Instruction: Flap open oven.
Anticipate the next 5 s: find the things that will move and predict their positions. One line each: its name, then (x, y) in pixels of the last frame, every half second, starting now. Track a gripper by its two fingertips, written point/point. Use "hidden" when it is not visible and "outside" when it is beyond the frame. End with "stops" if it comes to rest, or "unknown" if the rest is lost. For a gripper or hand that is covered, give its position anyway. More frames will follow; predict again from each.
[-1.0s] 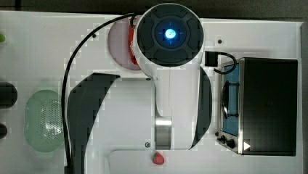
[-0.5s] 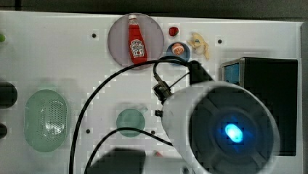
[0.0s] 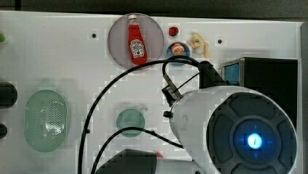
blue oven door with black handle: (231, 99) (231, 99) (231, 99) (231, 99) (231, 99) (231, 99) (224, 99) (216, 99) (208, 98) (204, 98) (204, 98)
gripper: (186, 119)/(175, 103) (192, 124)/(186, 115) (223, 119)/(215, 112) (236, 119)/(228, 115) (242, 107)/(233, 105) (238, 106)/(230, 105) (231, 104)/(223, 103) (215, 100)/(208, 100) (195, 98)/(188, 99) (187, 99)/(182, 99) (176, 90)/(170, 88)

